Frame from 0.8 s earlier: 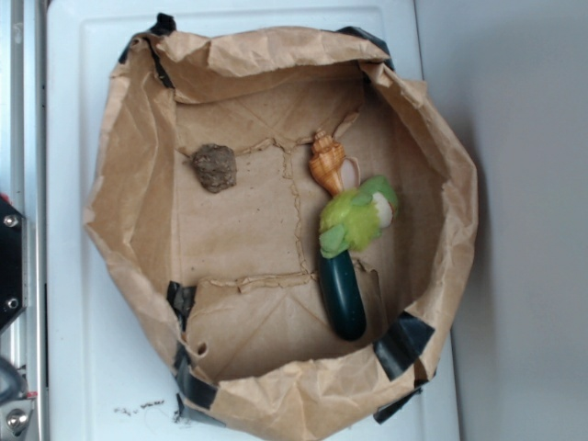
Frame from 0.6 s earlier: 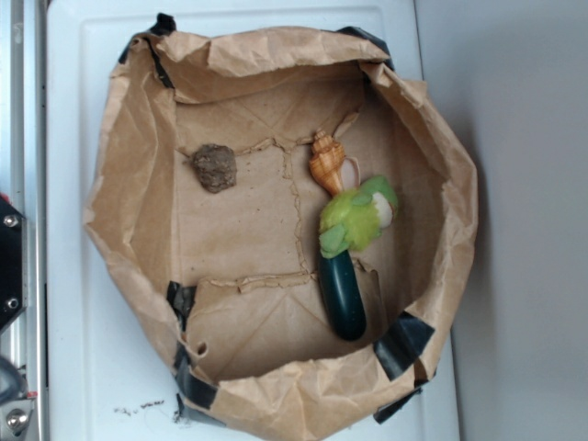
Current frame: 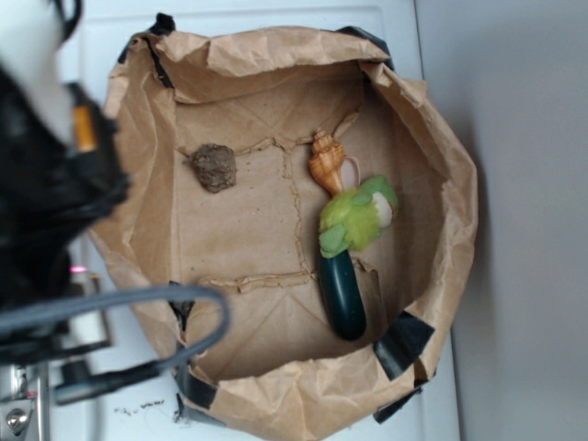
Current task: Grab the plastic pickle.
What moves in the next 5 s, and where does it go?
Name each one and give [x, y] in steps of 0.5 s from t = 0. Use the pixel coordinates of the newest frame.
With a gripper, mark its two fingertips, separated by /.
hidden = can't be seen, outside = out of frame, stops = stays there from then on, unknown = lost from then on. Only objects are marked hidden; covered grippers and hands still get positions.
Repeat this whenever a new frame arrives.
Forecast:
green plush toy: [357, 216] [357, 216] [357, 216] hidden hidden [357, 216] [357, 216] [357, 216] [356, 219] [359, 219] [360, 201]
black robot gripper: [118, 138]/[92, 294] [175, 129]/[152, 285] [259, 135]/[223, 269] [342, 147]/[302, 240] [332, 150]/[299, 234] [284, 165]/[248, 245] [335, 220]/[280, 271] [364, 263]/[301, 290] [363, 289]/[304, 303] [356, 288]/[318, 298] [341, 257]/[305, 269]

